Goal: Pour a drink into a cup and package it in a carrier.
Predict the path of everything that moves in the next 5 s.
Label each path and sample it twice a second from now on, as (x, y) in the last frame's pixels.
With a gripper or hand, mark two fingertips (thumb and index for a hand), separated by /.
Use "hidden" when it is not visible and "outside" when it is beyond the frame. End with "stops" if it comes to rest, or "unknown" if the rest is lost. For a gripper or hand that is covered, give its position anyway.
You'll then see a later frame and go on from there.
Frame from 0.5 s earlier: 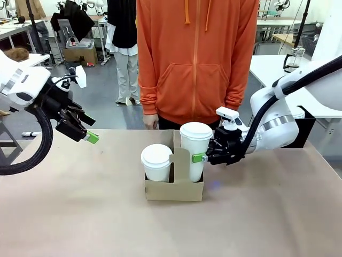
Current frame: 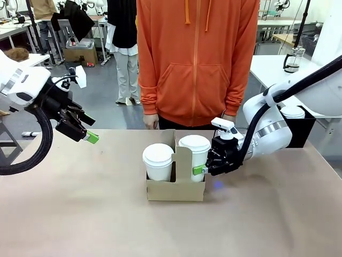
white lidded paper cup: (194, 162) (195, 165) (195, 169) (195, 169) (195, 169) (195, 169) (195, 169) (196, 164) (199, 143) (202, 122) (214, 100)
white lidded paper cup: (159, 168) (160, 168) (160, 168) (160, 168) (160, 168) (160, 168) (160, 168) (163, 164) (176, 146) (189, 128) (209, 107)
brown cardboard cup carrier: (176, 171) (176, 172) (177, 172) (177, 172) (177, 172) (177, 172) (177, 172) (179, 168) (187, 149) (195, 130) (211, 109)
hand on the left: (155, 128)/(152, 131) (155, 128)/(152, 131) (156, 128)/(153, 131) (157, 128)/(153, 131) (158, 128)/(154, 132) (158, 128)/(155, 132) (161, 124)/(158, 127) (177, 108)/(173, 110) (187, 100)/(187, 103) (198, 92)/(201, 96) (215, 79)/(220, 83)
robot's right gripper: (180, 160)/(193, 170) (180, 164)/(196, 176) (188, 156)/(204, 170) (208, 143)/(223, 158) (260, 124)/(263, 139) (297, 125)/(290, 138) stops

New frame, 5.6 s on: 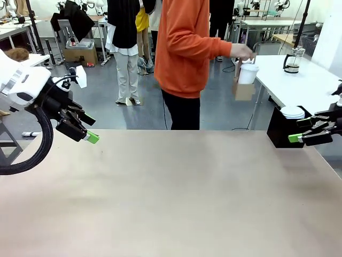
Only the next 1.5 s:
white lidded paper cup: (247, 79) (268, 73) (289, 68) (299, 65)
brown cardboard cup carrier: (244, 80) (269, 74) (294, 69) (304, 66)
hand on the left: (251, 56)/(252, 59) (279, 52)/(280, 55) (308, 48)/(309, 51) (312, 46)/(314, 51)

